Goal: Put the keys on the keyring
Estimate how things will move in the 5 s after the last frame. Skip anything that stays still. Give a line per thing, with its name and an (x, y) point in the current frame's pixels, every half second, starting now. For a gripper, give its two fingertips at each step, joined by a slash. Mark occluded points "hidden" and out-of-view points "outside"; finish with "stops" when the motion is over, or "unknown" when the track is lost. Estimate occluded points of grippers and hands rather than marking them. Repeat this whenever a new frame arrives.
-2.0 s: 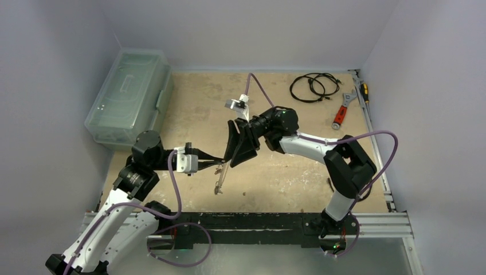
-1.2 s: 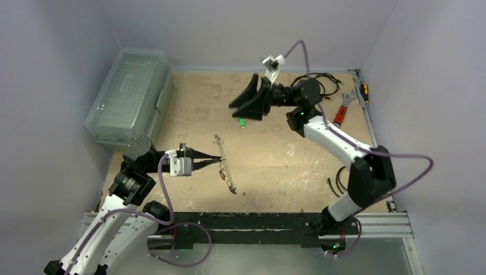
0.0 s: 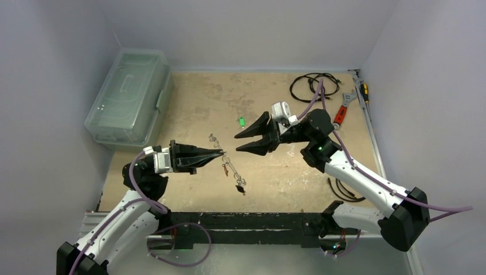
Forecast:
large metal keyring with keys: (227, 161) (227, 158) (226, 157) (226, 157) (225, 152) (224, 151) (224, 155) (222, 155) (219, 157) (225, 157) (226, 159)
robot's left gripper: (222, 149)/(222, 151) (222, 148)/(223, 150) (223, 145)/(224, 147) (224, 146)/(224, 147) (223, 144)/(224, 146) (222, 142)/(223, 143) (220, 137)/(223, 147) (217, 133)/(223, 150) (218, 138)/(220, 149) (223, 144)/(224, 154) (225, 148)/(225, 153)
robot's right gripper: (237, 147)/(235, 137) (232, 148)/(230, 139) (230, 151)/(228, 143) (227, 149)/(226, 142) (225, 147)/(224, 143) (222, 144)/(222, 142) (220, 142)/(220, 142) (220, 146)/(220, 146) (224, 147)/(224, 147) (228, 150)/(228, 150) (226, 151)/(226, 151)

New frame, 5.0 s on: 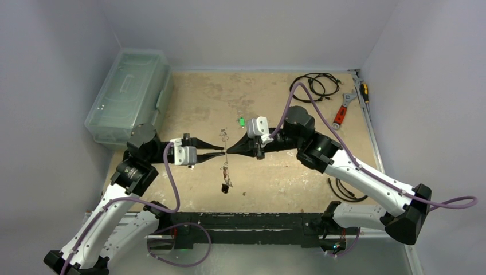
large metal keyring with keys: (226, 159) (226, 157) (224, 154) (224, 155) (227, 153) (242, 143) (258, 132) (272, 124) (276, 126) (277, 129) (275, 130)
robot's left gripper: (225, 149)/(225, 152) (224, 148)/(224, 150) (223, 146)/(223, 147) (223, 145)/(223, 147) (216, 134)/(222, 162) (205, 121)/(218, 144) (206, 112)/(225, 120) (225, 106)/(238, 110) (238, 114)/(244, 116) stops
robot's right gripper: (226, 151)/(226, 151) (226, 151)/(225, 147) (224, 150)/(223, 146) (223, 146)/(223, 146) (226, 149)/(226, 149) (231, 143)/(231, 143) (248, 129)/(248, 129) (276, 114)/(276, 114) (284, 117)/(284, 117) stops

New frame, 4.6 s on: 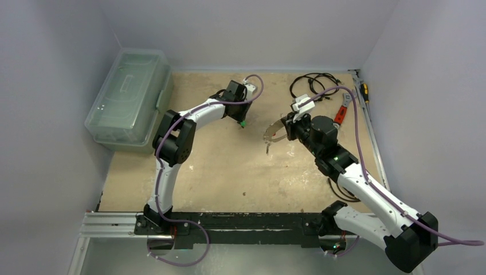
large metal keyring with keys: (277, 130) (275, 130) (273, 131) (271, 132) (268, 132) (262, 135) (254, 143) (247, 151) (244, 156) (244, 160) (244, 160)
key with green tag: (242, 123) (242, 123) (242, 123) (239, 117) (235, 113) (233, 122) (234, 135) (237, 143) (240, 148) (241, 150) (242, 152)
robot's left gripper: (240, 116)/(244, 119) (240, 117)/(242, 118) (241, 117)/(241, 118) (238, 111)/(239, 112) (236, 106)/(237, 107) (233, 114)/(233, 115) (231, 129)/(232, 130) (237, 139)/(237, 140) (240, 145)/(241, 146) (241, 148)/(241, 150) (241, 150)/(241, 151)
robot's right gripper: (282, 118)/(282, 118) (280, 119)/(280, 119) (278, 120)/(278, 120) (277, 120)/(277, 120) (273, 119)/(273, 119) (264, 123)/(264, 123) (255, 135)/(255, 135) (247, 146)/(247, 146) (245, 151)/(245, 151) stops

